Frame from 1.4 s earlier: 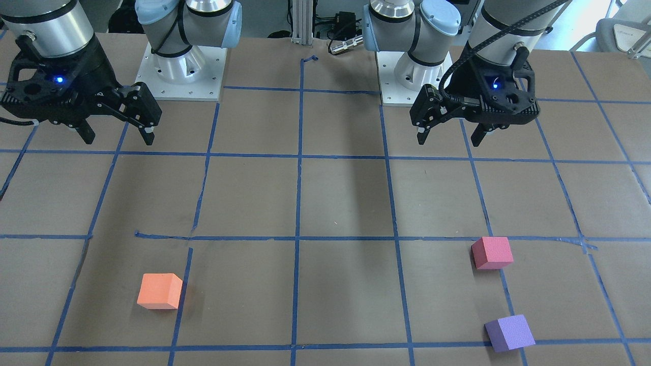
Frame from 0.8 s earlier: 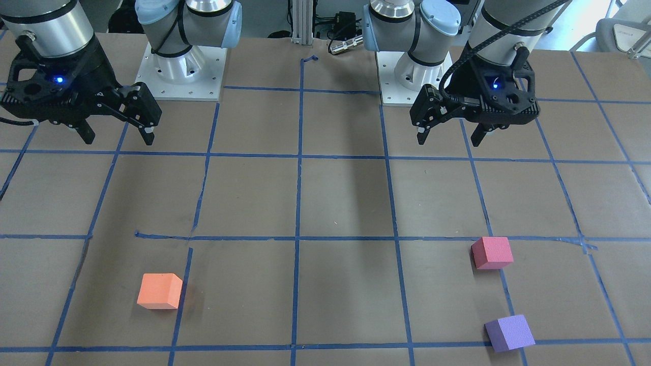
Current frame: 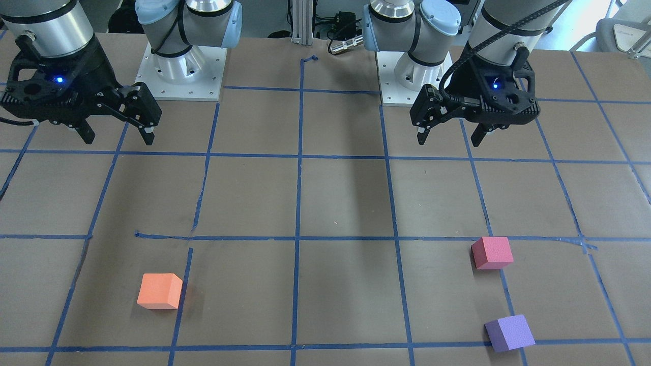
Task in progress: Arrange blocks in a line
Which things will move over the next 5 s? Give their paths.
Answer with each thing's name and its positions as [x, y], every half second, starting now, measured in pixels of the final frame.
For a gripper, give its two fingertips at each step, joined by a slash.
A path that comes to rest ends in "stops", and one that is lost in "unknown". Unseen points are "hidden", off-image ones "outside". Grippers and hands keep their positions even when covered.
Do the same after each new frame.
robot's right gripper: [149, 142]/[94, 140] [149, 142]/[94, 140] [150, 142]/[94, 140] [150, 142]/[94, 140] [150, 142]/[94, 140] [150, 142]/[94, 140] [149, 142]/[94, 140] [134, 175]/[76, 173] [140, 261]/[87, 260] [160, 292]/[114, 291] [176, 290]/[134, 289]

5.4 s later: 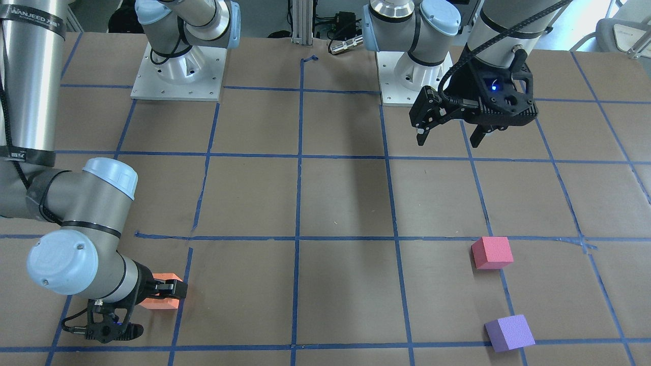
orange block: [160, 291] [191, 293] [223, 295] [255, 298] [296, 298] [314, 297] stops
robot's left gripper: [470, 145]/[421, 144] [470, 145]/[421, 143] [470, 145]/[421, 143] [472, 145]/[423, 144] [478, 146]/[429, 144] [484, 146]/[435, 144] [484, 146]/[435, 144] [483, 146]/[434, 145] [483, 146]/[434, 144] [483, 147]/[434, 145] [484, 154]/[435, 154]
robot's right gripper: [179, 294]/[139, 293] [172, 297]/[146, 297] [192, 301]/[166, 302] [261, 300]/[235, 302] [318, 301]/[293, 302] [328, 298]/[303, 298] [326, 298]/[301, 298] [325, 297]/[300, 297] [331, 295]/[291, 295] [307, 272]/[261, 273] [240, 214]/[185, 216]

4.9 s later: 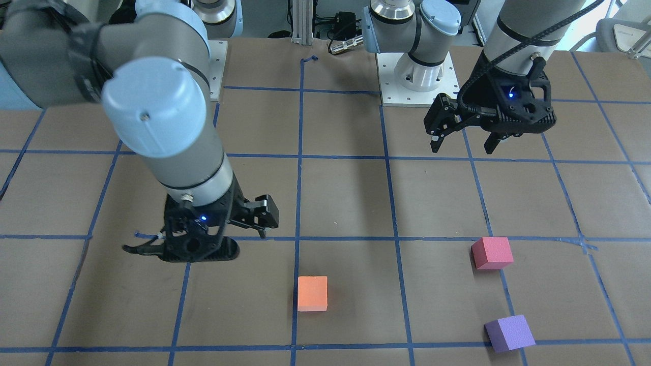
orange block: [312, 293] [312, 293] [312, 293] [312, 293] [312, 293] [312, 293] [329, 293] [345, 294] [408, 293] [474, 291] [485, 289]
robot's left gripper: [484, 151]/[435, 150] [462, 177]/[412, 177] [401, 228]/[354, 226] [356, 271]/[312, 271] [339, 295]/[297, 298] [331, 298]/[290, 302] [330, 299]/[295, 300] [343, 298]/[319, 299] [415, 302]/[389, 304] [491, 298]/[465, 298] [519, 292]/[493, 291]
robot's right gripper: [263, 234]/[209, 236] [203, 167]/[149, 168] [169, 133]/[116, 133] [161, 145]/[104, 145] stops

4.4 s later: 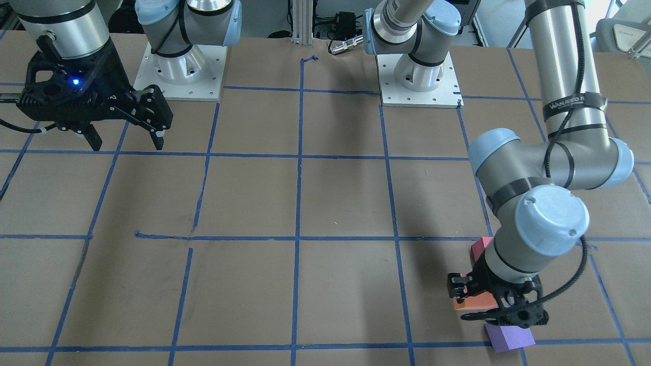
orange block: [473, 292] [484, 289] [494, 287] [505, 285] [506, 287] [506, 290] [507, 293] [505, 292] stops
robot's left gripper: [483, 299]/[457, 300] [515, 293]/[490, 292] [525, 289]/[501, 289] [517, 292]/[493, 292] [517, 296]/[494, 295] [516, 298]/[493, 297] [519, 302]/[496, 301] [516, 300]/[493, 300] [512, 299]/[490, 299] [513, 299]/[489, 300] [530, 298]/[492, 298]

